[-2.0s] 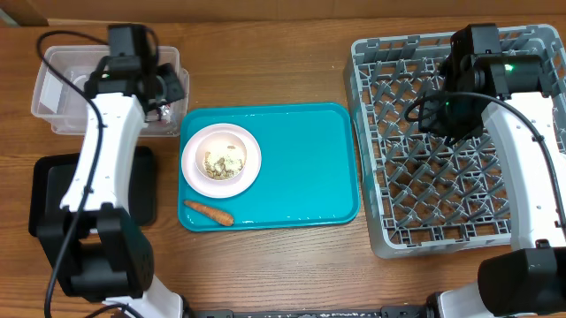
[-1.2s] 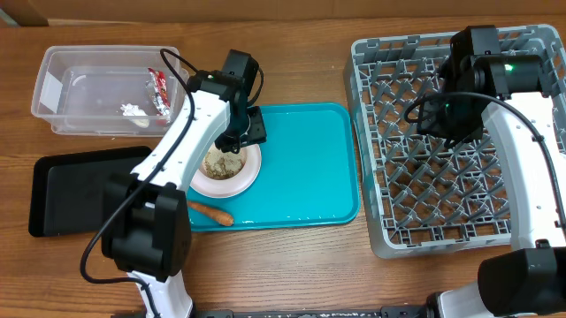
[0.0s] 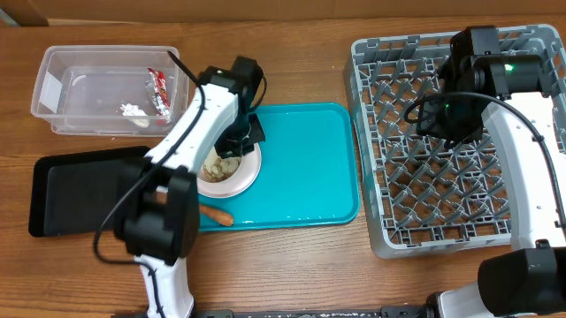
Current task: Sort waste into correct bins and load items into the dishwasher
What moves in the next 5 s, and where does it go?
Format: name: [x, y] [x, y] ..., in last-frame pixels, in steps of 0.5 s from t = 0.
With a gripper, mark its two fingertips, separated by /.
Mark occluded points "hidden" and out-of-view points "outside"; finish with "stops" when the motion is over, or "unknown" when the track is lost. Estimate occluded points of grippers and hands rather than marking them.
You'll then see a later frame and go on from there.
small pink bowl: [219, 159] [172, 152] [133, 161] [138, 165] [142, 165] [141, 158] [140, 155] [145, 149] [186, 119] [266, 114] [296, 147]
rice and peanut scraps: [220, 163] [173, 156] [130, 164] [131, 180] [133, 190] [137, 188] stops
black tray: [93, 191] [93, 191] [93, 191] [99, 190] [105, 189] stops
robot's left gripper: [242, 153]/[242, 153] [198, 138]/[198, 138] [152, 142]/[152, 142] [136, 156]/[136, 156] [140, 152]/[140, 152] [136, 145]/[135, 145] [132, 143]/[131, 143] [128, 137]/[128, 137] [194, 107]/[194, 107] [298, 117]/[298, 117] [317, 155]/[318, 156]

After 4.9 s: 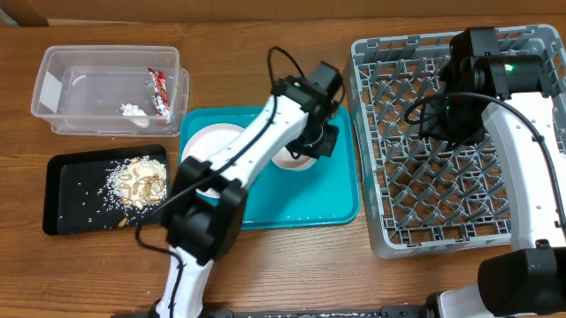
small pink bowl: [295, 147] [297, 149] [297, 149] [297, 149] [300, 150] [322, 102] [433, 34] [501, 68] [492, 76] [478, 80] [448, 90]
robot's left gripper: [318, 154]/[318, 154] [300, 148]/[316, 150] [171, 98]/[206, 85] [106, 115]/[150, 86] stops
robot's right gripper: [422, 132]/[444, 136] [420, 125]/[442, 129] [362, 82]/[389, 84] [310, 132]/[333, 130] [322, 148]/[326, 147] [337, 105]/[337, 105] [495, 41]/[495, 41] [504, 83]/[504, 83] [497, 93]/[497, 93] [485, 94]/[485, 94] [453, 113]/[453, 113]

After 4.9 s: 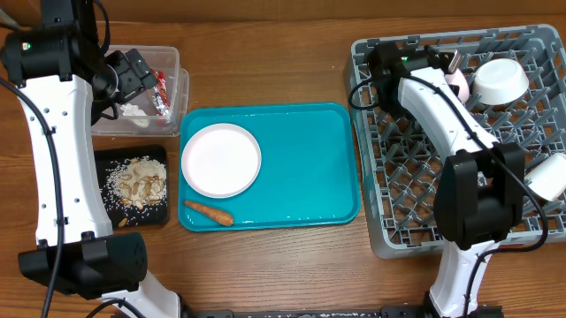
small pink bowl: [451, 87] [436, 100] [426, 107] [426, 107] [426, 107] [426, 107] [426, 107] [426, 107] [426, 107] [426, 107] hidden
pink plate: [221, 160] [221, 160] [221, 160] [221, 160] [231, 160] [256, 157] [284, 147] [337, 103] [410, 49] [427, 46] [414, 59]
robot's right gripper: [457, 108]/[457, 108] [414, 123]/[444, 125] [301, 91]/[331, 86] [250, 153]/[271, 144] [258, 163]/[275, 156] [297, 154]/[303, 153] [321, 147]/[321, 147] [372, 99]/[372, 99] [471, 55]/[471, 55] [469, 68]/[469, 68] [445, 85]/[445, 86]

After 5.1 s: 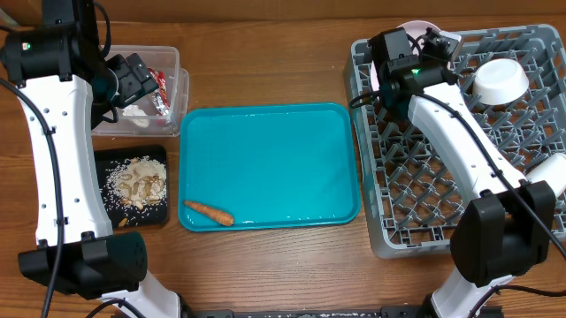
small pink bowl: hidden hidden hidden [426, 107] [425, 111] [420, 115] stops
pink plate: [410, 62] [416, 61] [421, 60] [415, 61] [399, 70] [381, 76] stops
robot's left gripper: [105, 119]/[149, 90] [105, 119]/[149, 90] [105, 119]/[149, 90] [105, 119]/[149, 90] [105, 119]/[149, 90] [105, 121]/[149, 92] [126, 142]/[168, 111] [181, 182]/[221, 154] [206, 205]/[236, 175] [210, 223]/[239, 194] [217, 214]/[237, 193]
robot's right gripper: [446, 85]/[446, 85] [464, 71]/[464, 72] [455, 78]/[455, 78] [442, 82]/[442, 82] [404, 94]/[422, 96] [388, 85]/[426, 93] [471, 82]/[514, 107] [477, 90]/[519, 116] stops

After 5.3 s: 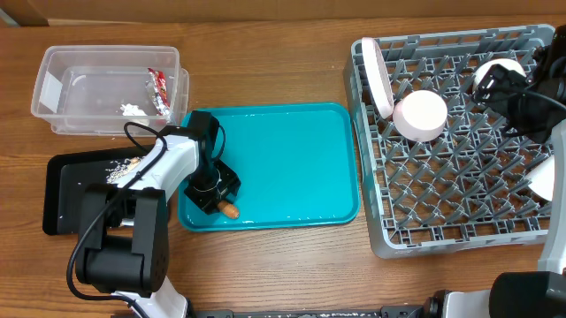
carrot: [218, 202] [220, 200] [201, 195] [132, 168] [98, 191] [89, 199] hidden hidden hidden hidden [88, 200]
robot's left gripper: [218, 211]/[234, 196] [223, 207]/[229, 200] [211, 200]/[217, 195] [113, 178]/[118, 171] [91, 197]/[96, 191] [91, 204]/[99, 196] [69, 166]/[86, 151] [157, 158]/[200, 142] [162, 174]/[212, 163] [120, 195]/[177, 179] [115, 205]/[172, 188]
robot's right gripper: [476, 93]/[518, 119] [476, 93]/[518, 119] [476, 93]/[518, 119] [476, 93]/[518, 119] [475, 96]/[517, 122] [474, 99]/[517, 125] [474, 92]/[518, 118] [405, 99]/[449, 106] [404, 121]/[449, 129] [432, 155]/[484, 161] [431, 163]/[482, 171]

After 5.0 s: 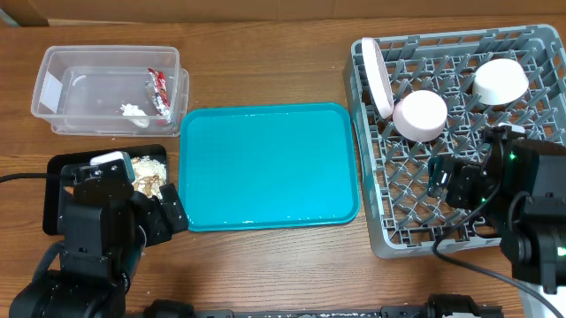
robot's left gripper: [115, 205]/[172, 188] [115, 205]/[173, 188] [115, 205]/[173, 188] [115, 205]/[173, 188] [115, 205]/[173, 188] [115, 205]/[173, 188] [104, 197]/[159, 175] [125, 192]/[173, 179] [151, 189]/[196, 185] stops
robot's right gripper: [431, 163]/[482, 171] [431, 140]/[482, 147] [423, 172]/[473, 170] [419, 174]/[467, 174] [412, 179]/[459, 176] stops

